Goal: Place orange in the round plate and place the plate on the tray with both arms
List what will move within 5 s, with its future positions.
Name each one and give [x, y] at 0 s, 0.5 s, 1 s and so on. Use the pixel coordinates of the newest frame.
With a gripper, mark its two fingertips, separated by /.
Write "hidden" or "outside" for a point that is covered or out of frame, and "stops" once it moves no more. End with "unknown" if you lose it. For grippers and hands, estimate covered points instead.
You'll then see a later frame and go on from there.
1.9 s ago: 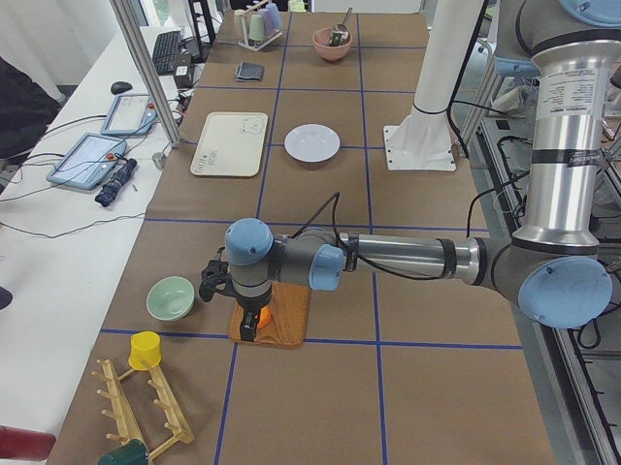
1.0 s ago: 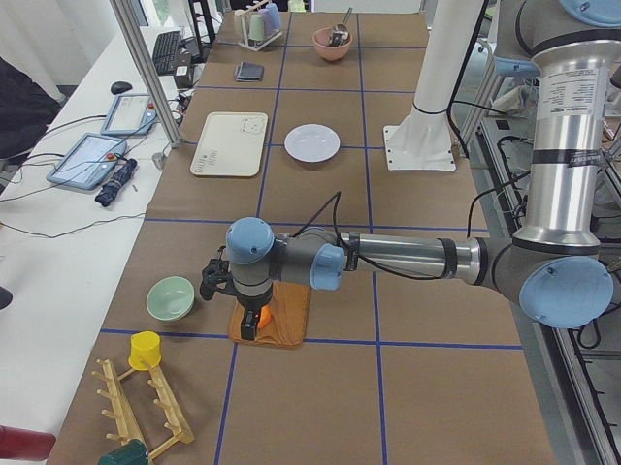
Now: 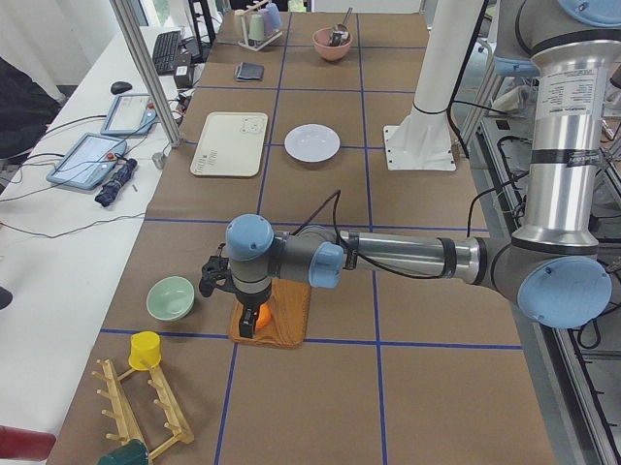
orange: [257, 315] [257, 315] [257, 315] [257, 315] [257, 316] [257, 318] [256, 319] [246, 294] [253, 242] [274, 180] [292, 137]
robot's left gripper: [250, 331]/[260, 298] [249, 308]/[257, 277] [246, 305]/[252, 277] [247, 315]/[253, 288] [253, 326]/[257, 299] [254, 333]/[260, 305] [258, 337]/[263, 309] [255, 321]/[259, 300] [237, 234]/[241, 217] [272, 159]/[270, 145] [302, 147]/[300, 136]
robot's right gripper: [305, 7]/outside [303, 6]/outside [303, 7]/outside [303, 7]/outside [303, 8]/outside [302, 8]/outside [303, 8]/outside [303, 8]/[304, 0] [303, 8]/[305, 2] [299, 8]/[300, 2] [287, 17]/[290, 11]

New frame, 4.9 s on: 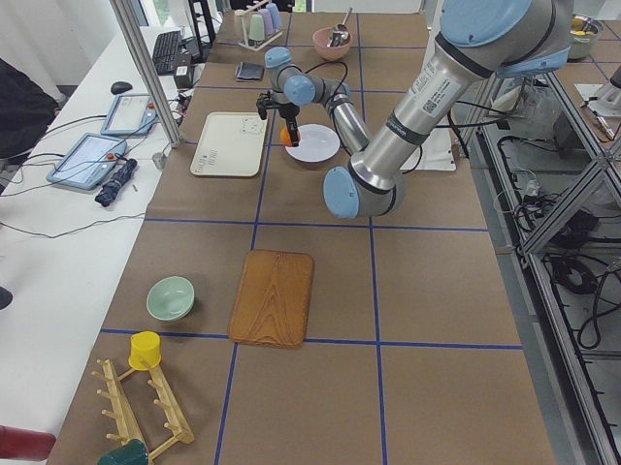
orange: [289, 136] [298, 139] [307, 142] hidden hidden hidden hidden [310, 143] stops
robot's left gripper: [295, 147]/[294, 135] [310, 149]/[308, 138] [313, 153]/[311, 142] [312, 151]/[310, 137] [289, 149]/[288, 132] [228, 175]/[233, 157] [206, 194]/[213, 175] [205, 200]/[212, 181] [205, 203]/[211, 183] [206, 206]/[212, 186] [207, 208]/[213, 188]
robot's right gripper: [290, 13]/[292, 7] [283, 31]/[288, 29] [284, 39]/[289, 38] [284, 42]/[290, 41] [286, 55]/[292, 53] [291, 85]/[297, 86] [302, 106]/[307, 110] [306, 116]/[312, 120] [307, 123]/[313, 126] [309, 129]/[315, 131] [310, 130]/[315, 133]

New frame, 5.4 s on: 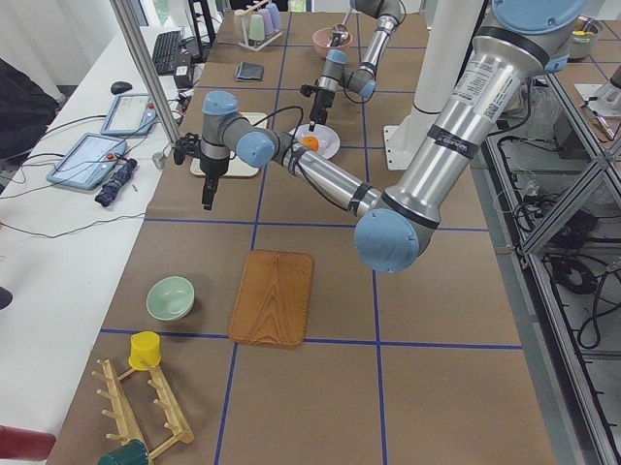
orange: [310, 143] hidden hidden hidden hidden hidden hidden hidden hidden hidden [228, 138]
white round plate: [311, 142] [307, 142] [304, 142] hidden hidden hidden hidden [236, 137] stops
robot's left gripper: [207, 209]/[214, 189] [207, 209]/[214, 189] [206, 208]/[212, 188] [203, 208]/[209, 188] [203, 209]/[209, 189] [204, 211]/[210, 191] [205, 213]/[211, 193] [205, 213]/[211, 193] [214, 226]/[222, 205] [220, 272]/[231, 247] [233, 340]/[244, 307]
robot's right gripper: [311, 131]/[316, 134] [309, 133]/[314, 135] [302, 132]/[303, 133] [272, 114]/[273, 115] [242, 112]/[244, 113] [242, 121]/[244, 122] [244, 121]/[250, 123] [254, 93]/[266, 90] [272, 51]/[280, 44] [293, 20]/[293, 11] [301, 10]/[301, 2]

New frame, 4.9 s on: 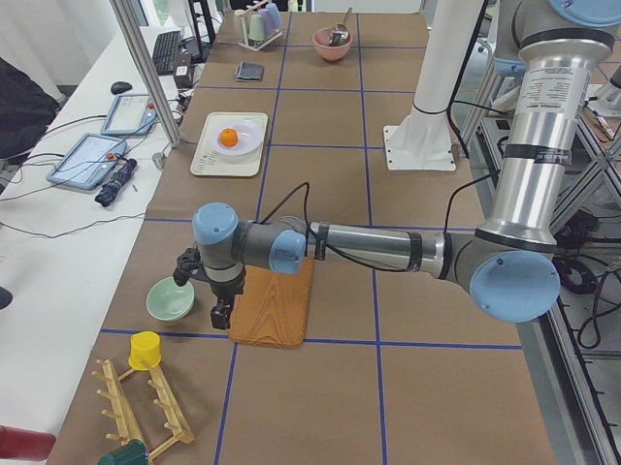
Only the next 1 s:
robot's left gripper: [226, 325]/[239, 295] [248, 356]/[257, 321] [250, 350]/[258, 316]

